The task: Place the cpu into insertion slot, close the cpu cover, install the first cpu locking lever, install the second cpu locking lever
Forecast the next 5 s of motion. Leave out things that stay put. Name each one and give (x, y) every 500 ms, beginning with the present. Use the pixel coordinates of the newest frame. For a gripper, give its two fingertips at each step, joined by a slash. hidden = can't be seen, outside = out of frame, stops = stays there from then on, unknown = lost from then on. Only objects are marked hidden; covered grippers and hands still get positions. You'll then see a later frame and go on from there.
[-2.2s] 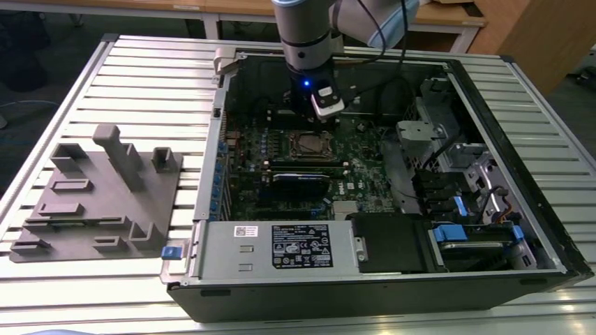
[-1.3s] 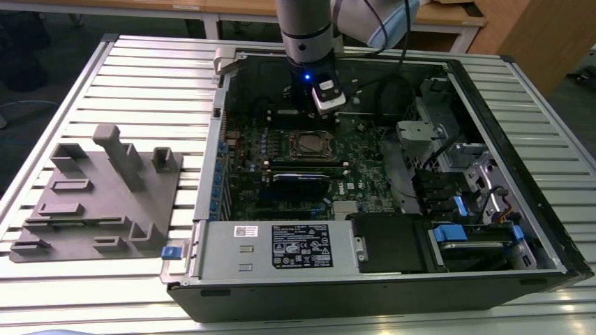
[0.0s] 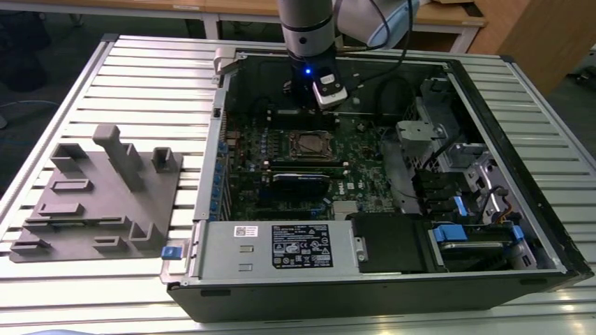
gripper: (322, 120)/(321, 120) (320, 121)/(319, 121) (314, 122)/(314, 122) (310, 122)/(310, 122) stops

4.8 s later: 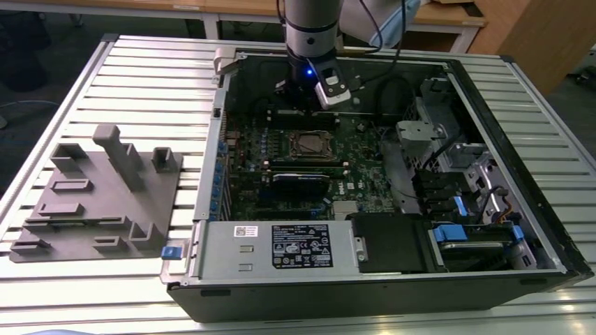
gripper: (309, 121)/(309, 121) (309, 122)/(309, 122) (309, 124)/(309, 124) (309, 126)/(309, 126) (309, 129)/(309, 129) (309, 133)/(309, 133) (310, 133)/(310, 133) (313, 134)/(313, 134) stops

